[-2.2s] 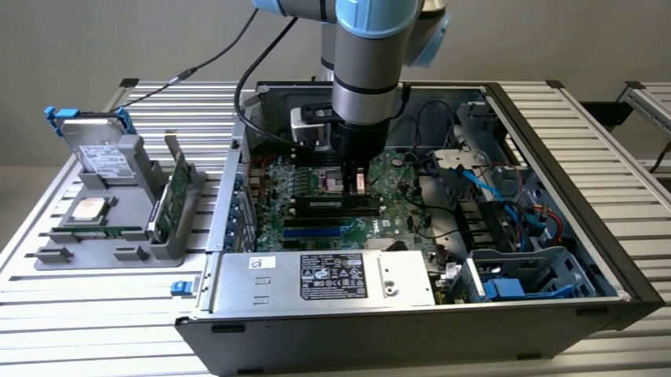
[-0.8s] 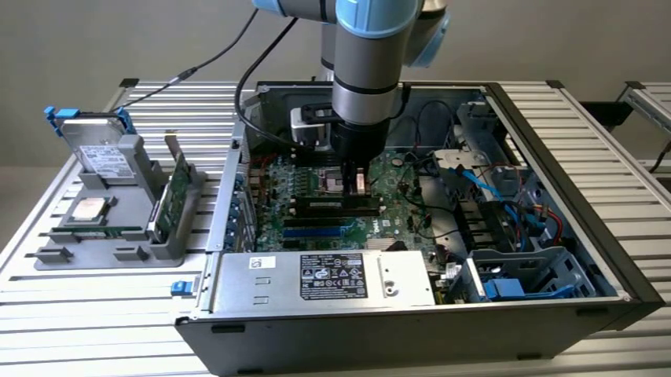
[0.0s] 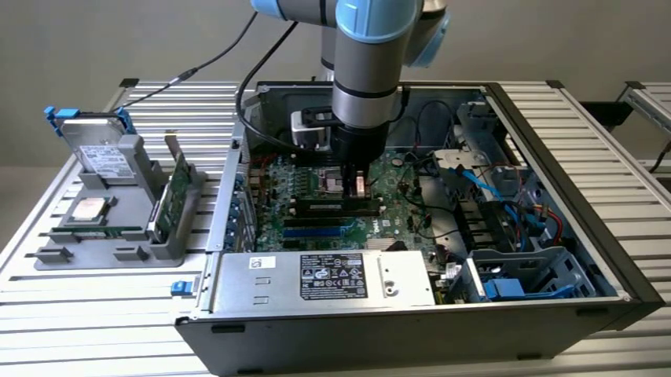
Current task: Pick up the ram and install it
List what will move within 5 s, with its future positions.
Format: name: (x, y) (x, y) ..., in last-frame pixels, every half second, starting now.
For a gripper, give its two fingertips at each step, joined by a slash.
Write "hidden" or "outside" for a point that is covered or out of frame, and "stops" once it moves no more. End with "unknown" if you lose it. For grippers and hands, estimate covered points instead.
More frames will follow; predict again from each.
gripper: (348, 205)/(349, 207) (348, 204)/(349, 206) (348, 204)/(349, 206) (348, 205)/(348, 207) (348, 206)/(348, 207) (347, 200)/(349, 211) (345, 192)/(348, 209) (341, 185)/(344, 202) (340, 185)/(343, 200) (341, 189)/(342, 195) (341, 192)/(341, 192)

